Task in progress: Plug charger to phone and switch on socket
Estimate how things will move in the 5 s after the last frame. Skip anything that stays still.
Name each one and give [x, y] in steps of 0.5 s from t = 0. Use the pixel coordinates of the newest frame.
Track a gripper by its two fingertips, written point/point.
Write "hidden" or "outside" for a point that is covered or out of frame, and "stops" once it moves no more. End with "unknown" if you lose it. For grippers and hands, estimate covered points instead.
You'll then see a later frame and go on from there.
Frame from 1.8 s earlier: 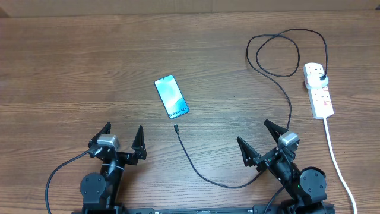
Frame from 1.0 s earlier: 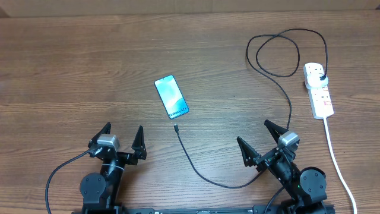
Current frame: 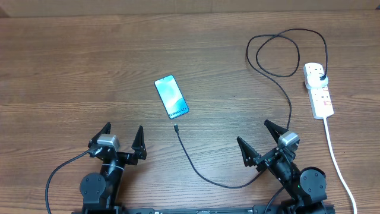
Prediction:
robot's left gripper: [109, 124]/[140, 127] [109, 124]/[140, 127] [115, 120]/[146, 128] [128, 97]/[160, 103] [167, 91]/[197, 100] [172, 100]/[200, 109] [174, 103]/[203, 107] [158, 96]/[187, 91] [160, 95]/[187, 89] [157, 96]/[183, 87] [158, 96]/[184, 85]
robot's right gripper: [240, 137]/[265, 121] [240, 137]/[265, 121] [240, 137]/[265, 121] [240, 137]/[265, 121] [240, 137]/[265, 121] [240, 137]/[265, 121] [240, 137]/[265, 121] [240, 137]/[265, 121] [238, 140]/[260, 124] [237, 142]/[251, 130] [234, 138]/[254, 128]

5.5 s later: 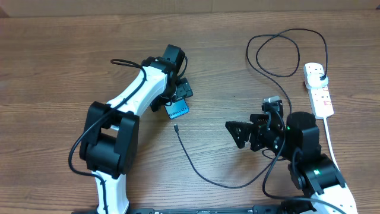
blue-screen smartphone: [172, 97] [172, 97] [172, 97] [169, 98] [169, 98] [170, 97] [170, 97] [170, 96] [172, 96] [175, 94] [180, 91]
robot's left gripper: [159, 105]/[183, 94] [161, 104]/[184, 93] [160, 105]/[182, 94] [157, 108]/[179, 99] [158, 107]/[178, 98] [160, 106]/[178, 97] [160, 105]/[178, 97] [161, 103]/[179, 96] [163, 103]/[180, 96] [167, 102]/[184, 94] [173, 95]/[191, 87]

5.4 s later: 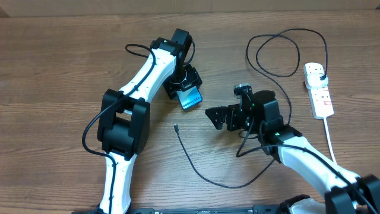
blue-screen smartphone: [184, 88] [183, 95] stops
robot's left gripper: [179, 96]/[196, 87] [193, 91]/[200, 86] [182, 98]/[203, 83] [178, 98]/[201, 86] [175, 99]/[197, 86] [174, 102]/[194, 89] [174, 102]/[195, 88] [174, 102]/[195, 88] [174, 104]/[195, 90] [177, 101]/[193, 91] [178, 101]/[193, 91]
robot's right gripper: [208, 111]/[228, 107] [200, 105]/[219, 104] [204, 103]/[226, 105] [221, 101]/[245, 104] [223, 105]/[247, 108] [223, 106]/[247, 109] [222, 106]/[246, 109] [222, 107]/[245, 110] stops

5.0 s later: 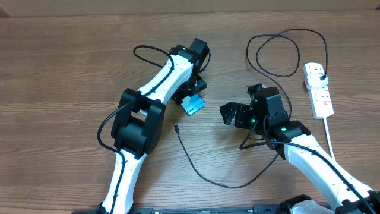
blue-screen smartphone: [186, 95] [186, 95] [186, 96] [189, 94] [197, 89] [204, 88] [207, 89] [207, 90] [226, 79] [240, 71] [234, 75]
robot's left gripper: [178, 101]/[193, 91] [178, 102]/[193, 91] [179, 103]/[194, 92] [184, 102]/[199, 90] [192, 99]/[207, 86] [201, 95]/[215, 81] [204, 95]/[218, 81] [206, 93]/[220, 79] [194, 73]/[217, 59] [181, 76]/[208, 73] [169, 88]/[191, 88]
robot's right gripper: [222, 109]/[246, 112] [222, 109]/[246, 112] [221, 109]/[245, 112] [214, 109]/[236, 111] [209, 105]/[230, 106] [203, 101]/[220, 102] [208, 90]/[221, 93] [216, 91]/[216, 91] [233, 78]/[233, 78] [248, 81]/[248, 81] [241, 83]/[241, 83]

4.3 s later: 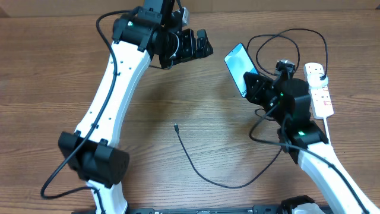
blue-screen smartphone: [242, 70] [237, 73] [220, 74] [201, 74] [184, 76] [180, 76] [179, 76] [178, 77] [170, 79] [162, 81] [167, 74]
robot's left gripper: [185, 60]/[213, 53] [171, 87]/[197, 86] [178, 90]/[192, 89] [184, 81]/[190, 75] [184, 71]/[183, 64] [187, 75]/[186, 67] [187, 76]/[187, 73] [187, 75]/[187, 74] [169, 78]/[169, 78] [166, 79]/[166, 78] [172, 70]/[172, 70]
robot's right gripper: [247, 76]/[247, 76] [243, 85]/[243, 85] [229, 78]/[229, 78] [197, 80]/[197, 80] [189, 81]/[189, 81] [189, 81]/[189, 81] [188, 82]/[188, 82] [182, 82]/[189, 87] [193, 86]/[204, 84] [187, 106]/[207, 102] [187, 119]/[213, 111]

